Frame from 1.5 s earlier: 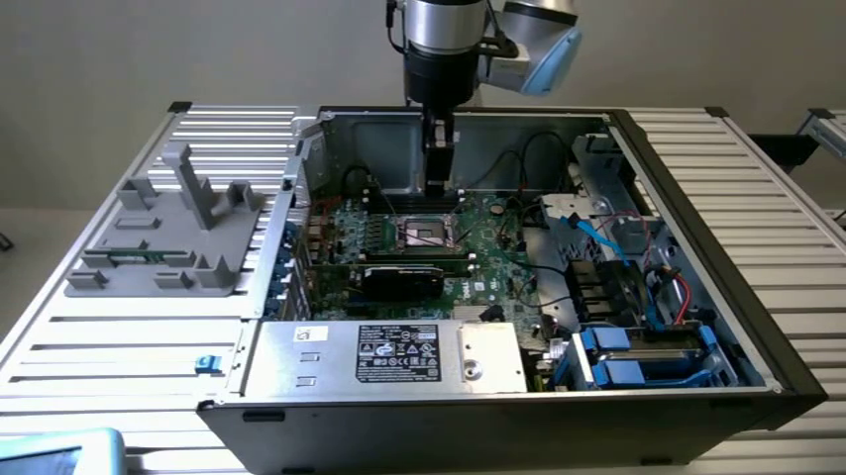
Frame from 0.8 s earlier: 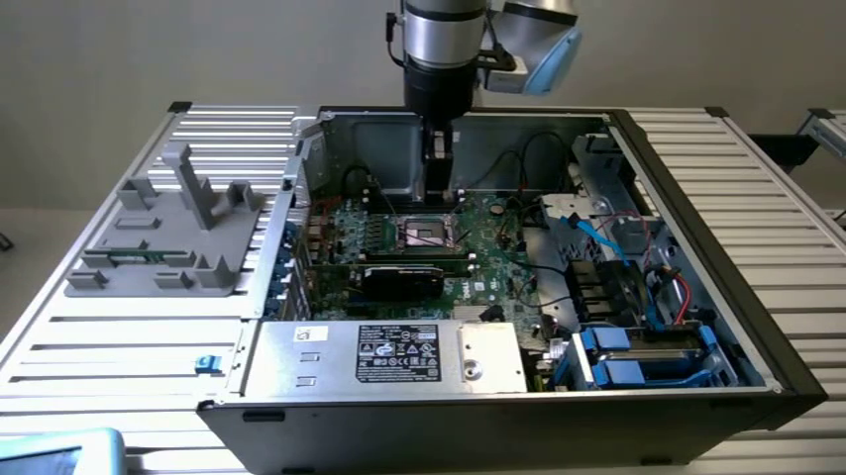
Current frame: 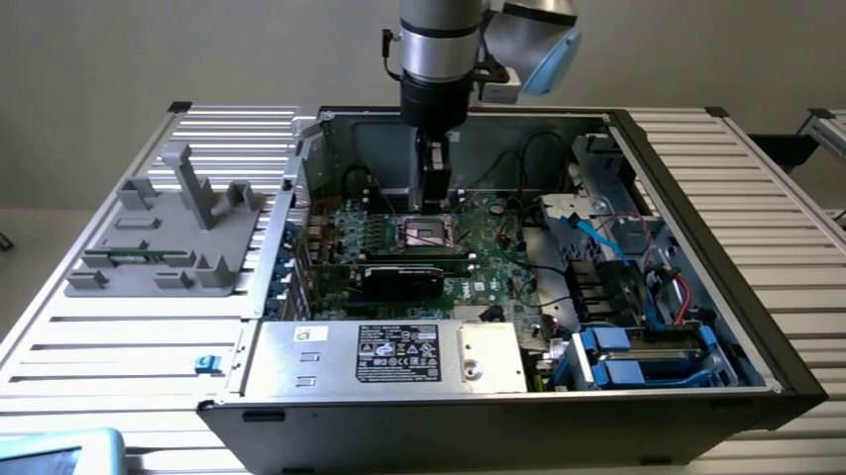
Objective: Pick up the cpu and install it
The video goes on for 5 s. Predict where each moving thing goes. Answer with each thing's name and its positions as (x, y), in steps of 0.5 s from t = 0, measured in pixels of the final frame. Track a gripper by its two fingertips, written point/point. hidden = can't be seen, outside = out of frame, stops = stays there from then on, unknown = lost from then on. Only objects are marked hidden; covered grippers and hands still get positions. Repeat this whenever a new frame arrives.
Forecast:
square silver CPU: (430, 207) (429, 212) (429, 216) (428, 220) (428, 223) (428, 225) stops
gripper: (430, 213)/(427, 190) (429, 218)/(426, 194) (429, 222)/(425, 199) (428, 227)/(425, 204) (428, 229)/(425, 206) (428, 231)/(424, 208) (427, 232)/(424, 210) (426, 234)/(423, 211) stops

